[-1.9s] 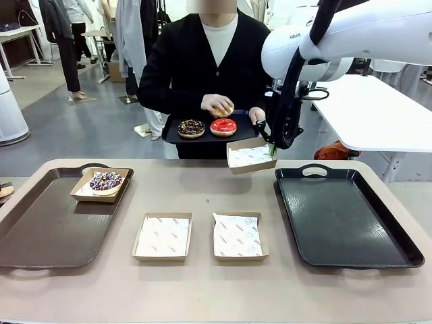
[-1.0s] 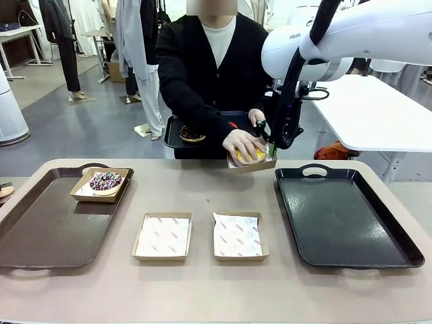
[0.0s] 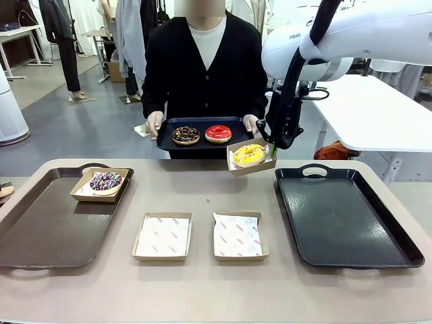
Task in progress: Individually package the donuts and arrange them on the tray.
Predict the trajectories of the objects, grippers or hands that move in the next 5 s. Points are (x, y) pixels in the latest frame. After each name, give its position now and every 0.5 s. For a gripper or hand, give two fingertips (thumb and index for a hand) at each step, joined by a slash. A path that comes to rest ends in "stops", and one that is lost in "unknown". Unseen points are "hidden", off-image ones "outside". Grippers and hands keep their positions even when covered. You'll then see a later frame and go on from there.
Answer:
yellow frosted donut: (249, 155) (263, 150) (293, 147) (324, 163) (321, 173) (319, 173) (319, 173) (319, 173) (319, 173) (319, 173) (314, 173)
chocolate frosted donut: (186, 136) (183, 134) (183, 133) (190, 131) (196, 131) stops
red frosted donut: (218, 134) (215, 132) (216, 132) (223, 131) (229, 131) stops
paper-lined cardboard box: (251, 157) (267, 151) (301, 147) (332, 163) (329, 173) (326, 173) (327, 173) (327, 173) (327, 173) (327, 173) (321, 173)
small black serving tray: (206, 134) (203, 133) (203, 133) (210, 131) (216, 130) stops
hand on the left: (157, 126)/(155, 136) (156, 127)/(152, 134) (157, 128)/(152, 133) (163, 126)/(159, 132) (169, 125)/(165, 130) stops
hand on the right: (249, 130)/(255, 133) (247, 129)/(253, 132) (247, 129)/(253, 132) (254, 128)/(260, 131) (258, 128)/(266, 131) stops
robot's left gripper: outside outside (21, 138)/(9, 166) (75, 149)/(50, 168) (114, 191)/(83, 197) (135, 210)/(104, 211) (149, 219)/(118, 219) (154, 212)/(124, 212) (152, 217)/(122, 217) stops
robot's right gripper: (272, 154)/(272, 154) (276, 153)/(275, 153) (324, 143)/(324, 143) (356, 165)/(356, 164) (351, 173)/(350, 173) (348, 172)/(347, 172) (348, 172)/(348, 172) (348, 172)/(348, 172) (348, 172)/(348, 172) (348, 172)/(348, 172) (342, 172)/(342, 171)

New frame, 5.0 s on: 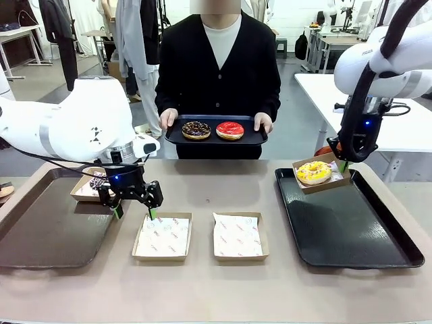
yellow frosted donut: (314, 173) (309, 177) (306, 178) (304, 178) (301, 179) (303, 184) stops
paper-lined cardboard box: (321, 173) (315, 178) (312, 178) (309, 179) (307, 179) (308, 185) stops
paper-lined cardboard box: (163, 237) (163, 237) (163, 237) (163, 237) (163, 237) (163, 237) (162, 236) (161, 237) (163, 215) (168, 180) (171, 160)
robot's left gripper: (154, 219)/(123, 218) (159, 225)/(127, 224) (158, 227)/(126, 226) (157, 228)/(125, 227) (155, 231)/(124, 230) (143, 235)/(135, 235) (143, 235)/(136, 235) (140, 235)/(139, 235) (142, 215)/(141, 215) (145, 172)/(144, 173) (150, 151)/(149, 151)
robot's right gripper: (342, 172)/(342, 171) (336, 177)/(335, 177) (333, 177)/(333, 177) (330, 178)/(329, 178) (327, 178)/(327, 178) (338, 177)/(316, 174) (339, 177)/(315, 174) (343, 173)/(315, 170) (359, 161)/(330, 151) (419, 151)/(404, 122) outside

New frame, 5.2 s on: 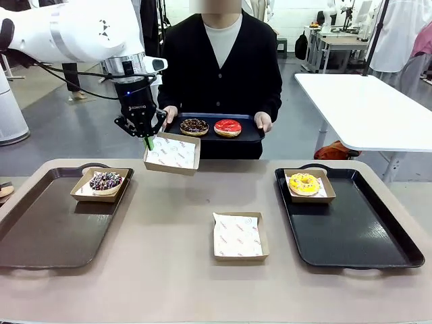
chocolate frosted donut: (194, 127) (194, 126) (195, 126) (196, 127) (195, 113) (186, 125) (175, 153) stops
red frosted donut: (227, 128) (227, 128) (228, 127) (229, 128) (228, 129) (227, 130) (226, 131) (223, 133) (218, 135) stops
small black serving tray: (214, 128) (214, 127) (214, 127) (215, 128) (215, 128) (213, 129) (211, 130) (209, 131) (205, 134) stops
hand on the left: (169, 122)/(164, 127) (167, 117)/(159, 125) (192, 112)/(184, 122) (209, 118)/(205, 128) (210, 111)/(206, 115) (204, 125)/(195, 129) (190, 145)/(178, 153) (170, 110)/(165, 114) (162, 119)/(157, 125) (157, 124)/(153, 132) (160, 126)/(155, 132)
hand on the right: (260, 126)/(265, 132) (260, 126)/(265, 131) (260, 126)/(265, 131) (261, 127)/(266, 131) (260, 128)/(265, 132) (258, 128)/(264, 132) (257, 129)/(262, 132) (254, 130)/(259, 133) (250, 132)/(255, 135) (247, 133)/(253, 136) (250, 131)/(256, 135)

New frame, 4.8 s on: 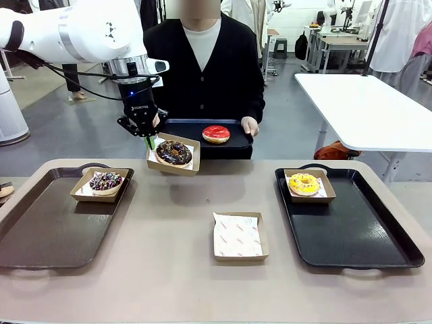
chocolate frosted donut: (173, 154) (169, 151) (131, 144) (108, 156) (88, 173) (78, 182) (78, 181) (77, 186) (75, 198) (69, 208) (63, 211)
red frosted donut: (216, 134) (223, 132) (227, 132) stops
paper-lined cardboard box: (173, 155) (169, 152) (127, 143) (102, 155) (82, 172) (71, 181) (71, 180) (71, 184) (68, 194) (62, 203) (55, 206)
small black serving tray: (203, 134) (211, 132) (213, 132) stops
hand on the left: (157, 124)/(153, 132) (164, 128)/(159, 132) (167, 128)/(161, 133) stops
hand on the right: (247, 132)/(253, 136) (255, 130)/(261, 134) (259, 130)/(264, 134) (260, 131)/(265, 135) (261, 132)/(266, 135) (261, 132)/(267, 136) (261, 132)/(267, 136) stops
robot's left gripper: (152, 148)/(151, 148) (147, 143)/(147, 143) (106, 132)/(106, 132) (67, 154)/(67, 154) (50, 169)/(49, 169) (48, 175)/(48, 175) (48, 174)/(48, 174) (48, 177)/(48, 177) (48, 190)/(47, 190) (40, 198)/(40, 198) (31, 203)/(31, 203)
robot's right gripper: outside outside (404, 168)/(386, 139) (341, 183)/(309, 166) (304, 205)/(271, 194) (303, 209)/(270, 199) (302, 209)/(269, 199) (299, 207)/(266, 200) (288, 210)/(254, 207) (282, 219)/(248, 216) (279, 226)/(245, 223)

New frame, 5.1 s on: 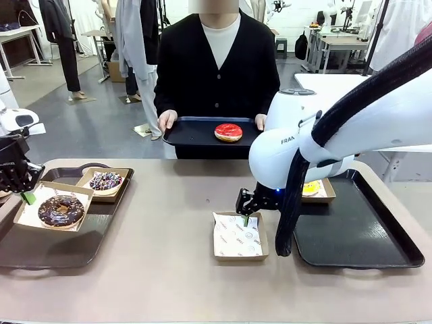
chocolate frosted donut: (61, 212) (61, 220) (59, 222) (58, 224) (57, 225) (57, 230) stops
paper-lined cardboard box: (54, 207) (54, 217) (53, 219) (52, 221) (51, 221) (51, 227) stops
paper-lined cardboard box: (240, 236) (240, 236) (240, 236) (240, 236) (240, 236) (239, 236) (238, 231) (236, 223) (237, 201) (239, 166) (236, 153)
robot's left gripper: (31, 203)/(30, 203) (31, 211)/(31, 211) (28, 216)/(28, 216) (29, 216)/(28, 216) (32, 215)/(24, 216) (41, 212)/(13, 214) (42, 212)/(13, 214) (46, 209)/(12, 212) (49, 164)/(27, 185) outside outside
robot's right gripper: (280, 228)/(246, 224) (282, 230)/(248, 227) (282, 231)/(248, 228) (281, 234)/(247, 231) (268, 238)/(257, 236) (262, 239)/(261, 239) (262, 239)/(261, 239) (261, 237)/(261, 237) (262, 200)/(262, 200) (264, 163)/(264, 163) (258, 148)/(257, 148)

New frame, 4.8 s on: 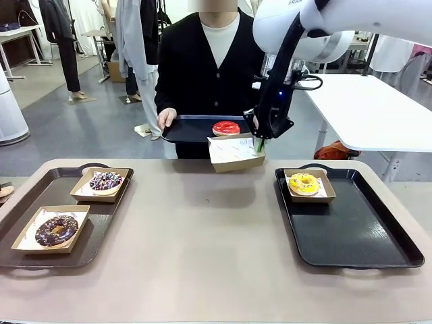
red frosted donut: (226, 130) (226, 130) (225, 130) (224, 131) (222, 132) (221, 135) (227, 142) (232, 150) (243, 158) (272, 171) (301, 183)
paper-lined cardboard box: (237, 153) (236, 153) (234, 155) (234, 155) (234, 155) (235, 155) (237, 156) (239, 157) (247, 160) (278, 172) (309, 184)
small black serving tray: (213, 130) (213, 130) (212, 130) (211, 131) (212, 131) (211, 131) (208, 133) (205, 135) (204, 136) (213, 134) (222, 131)
hand on the left: (168, 126)/(163, 130) (163, 124)/(157, 132) (207, 99)/(201, 107) (236, 127)/(230, 133) (234, 125)/(226, 133) (227, 125)/(217, 133) (202, 127)/(194, 134) (177, 130)/(170, 135) (159, 132)/(153, 136) (167, 131)/(162, 136) (175, 130)/(172, 137)
hand on the right: (257, 128)/(263, 131) (257, 128)/(263, 131) (257, 128)/(263, 131) (256, 128)/(262, 132) (256, 128)/(262, 132) (256, 129)/(262, 132) (253, 130)/(259, 133) (250, 132)/(257, 135) (249, 132)/(256, 135) (256, 128)/(262, 131) (263, 124)/(269, 127)
robot's right gripper: (260, 151)/(259, 151) (257, 151)/(257, 151) (256, 154)/(256, 154) (256, 154)/(256, 154) (256, 154)/(256, 154) (256, 154)/(256, 154) (256, 154)/(256, 154) (256, 154)/(256, 154) (274, 154)/(273, 154) (340, 167)/(340, 167) (356, 190)/(356, 190)

